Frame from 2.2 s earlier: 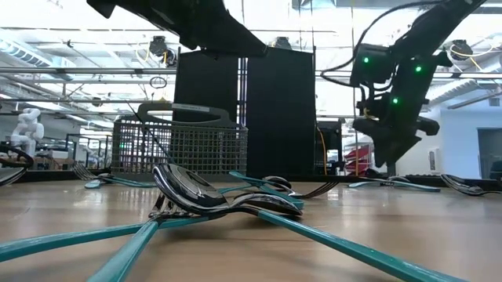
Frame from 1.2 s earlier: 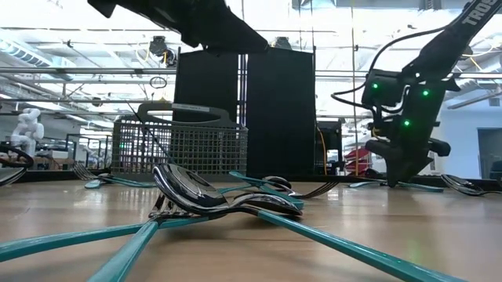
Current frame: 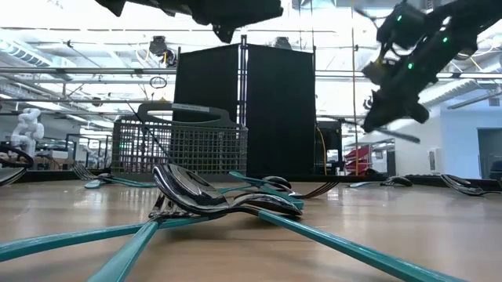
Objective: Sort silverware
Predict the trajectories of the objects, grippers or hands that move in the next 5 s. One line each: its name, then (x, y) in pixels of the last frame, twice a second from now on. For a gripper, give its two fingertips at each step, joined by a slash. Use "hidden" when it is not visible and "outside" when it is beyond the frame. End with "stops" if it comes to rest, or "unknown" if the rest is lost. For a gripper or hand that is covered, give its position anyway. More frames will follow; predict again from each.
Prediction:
teal-handled knife: (381, 130) (387, 81) (393, 31) (396, 2) hidden hidden hidden hidden hidden hidden hidden
robot's left gripper: (281, 9)/(280, 2) outside outside outside outside outside outside outside outside outside outside
robot's right gripper: (363, 127)/(363, 127) (335, 52)/(335, 52) outside outside outside outside outside outside outside outside outside

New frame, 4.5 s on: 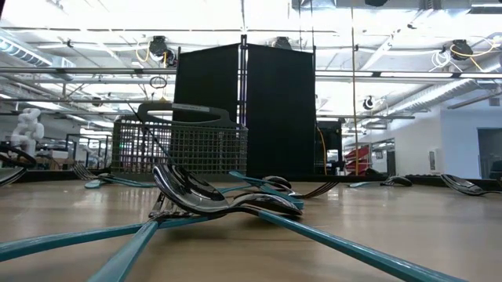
teal-handled knife: hidden hidden hidden hidden hidden hidden (176, 100) (177, 114) (178, 124) (178, 134) (177, 141)
robot's left gripper: outside outside outside outside outside (199, 16)/(200, 15) (176, 72)/(177, 72) (182, 97)/(183, 96) (172, 96)/(182, 94) (149, 41)/(157, 36) (186, 14)/(188, 1)
robot's right gripper: outside outside outside outside outside outside (337, 7)/(335, 23) (332, 23)/(331, 38) (335, 18)/(333, 36) (335, 20)/(333, 37) (331, 12)/(330, 31)

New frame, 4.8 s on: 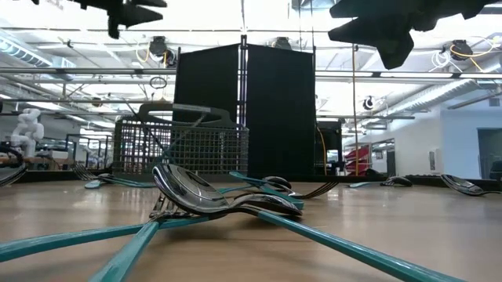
teal-handled knife: (179, 139) (175, 143) (171, 147) stops
robot's left gripper: (166, 17)/(170, 7) outside outside (257, 26)/(256, 7) (258, 13)/outside (261, 15)/outside (232, 2)/outside (153, 89)/(135, 70) (132, 97)/(110, 78) (232, 107)/(230, 90) (266, 123)/(253, 123)
robot's right gripper: (332, 16)/(330, 34) (329, 14)/(328, 32) (328, 35)/(327, 50) (346, 59)/(346, 71) (342, 60)/(342, 72) (337, 67)/(338, 78) (398, 57)/(386, 76) (475, 102)/(456, 112) outside outside/(489, 142) outside/(497, 142)

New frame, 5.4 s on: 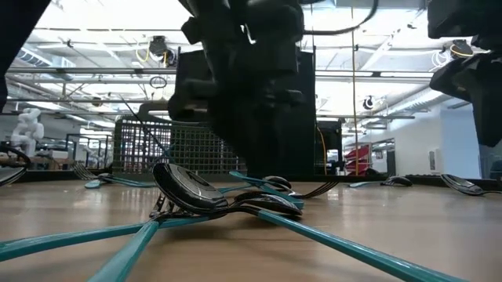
teal-handled knife: (271, 193) (271, 193) (271, 193) (276, 193) (246, 178) (233, 151) (229, 115) (212, 82) (190, 72) (167, 81) (163, 102)
teal-handled fork: (285, 188) (285, 188) (285, 188) (278, 187) (274, 187) stops
robot's left gripper: (275, 167)/(256, 171) (275, 179)/(255, 184) (262, 195)/(248, 198) (252, 194)/(250, 194) (222, 169)/(222, 169) (210, 154)/(210, 154) (217, 112)/(217, 112) (200, 76)/(200, 76) (176, 62)/(176, 62) (156, 72)/(156, 72) (156, 90)/(156, 90)
robot's right gripper: outside/(488, 142) outside/(488, 142) outside/(488, 142) outside/(478, 144) outside/(490, 145) (464, 138)/(443, 139) (454, 135)/(435, 137) (446, 128)/(429, 132) (426, 124)/(411, 126) (425, 123)/(410, 125) (414, 120)/(402, 121)

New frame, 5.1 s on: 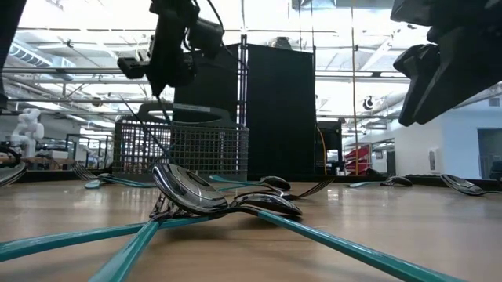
teal-handled knife: (162, 107) (165, 123) (168, 140) (159, 143) stops
robot's left gripper: (155, 94)/(155, 94) (160, 110)/(160, 110) (163, 116)/(158, 117) (164, 108)/(156, 109) (156, 79)/(151, 80) (173, 45)/(171, 37) (172, 87)/(162, 79) (256, 128)/(245, 129) (268, 175)/(259, 177) (270, 202)/(261, 206) (269, 198)/(268, 198)
robot's right gripper: (414, 120)/(402, 121) (414, 119)/(401, 121) (414, 120)/(401, 121) (414, 120)/(401, 121) (392, 112)/(381, 111) (364, 110)/(356, 109) (367, 112)/(360, 112) (381, 117)/(374, 118) (390, 114)/(382, 116) stops

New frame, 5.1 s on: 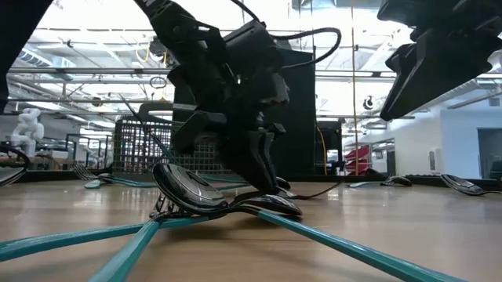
teal-handled fork: (274, 188) (257, 127) (240, 67) (224, 6) (212, 56) (203, 99) (204, 113) (205, 132) (207, 142) stops
robot's left gripper: (274, 191)/(273, 191) (296, 89)/(296, 89) outside outside (201, 57)/(201, 57) (208, 86)/(208, 86) (211, 97)/(211, 97) (212, 99)/(214, 98) (214, 91)/(216, 91) (221, 35)/(223, 36) (166, 117)/(166, 117)
robot's right gripper: (391, 115)/(383, 116) (388, 113)/(379, 113) (379, 79)/(367, 80) (406, 56)/(388, 59) (390, 55)/(376, 59) (388, 65)/(375, 67) (387, 73)/(374, 73) (387, 73)/(374, 73) stops

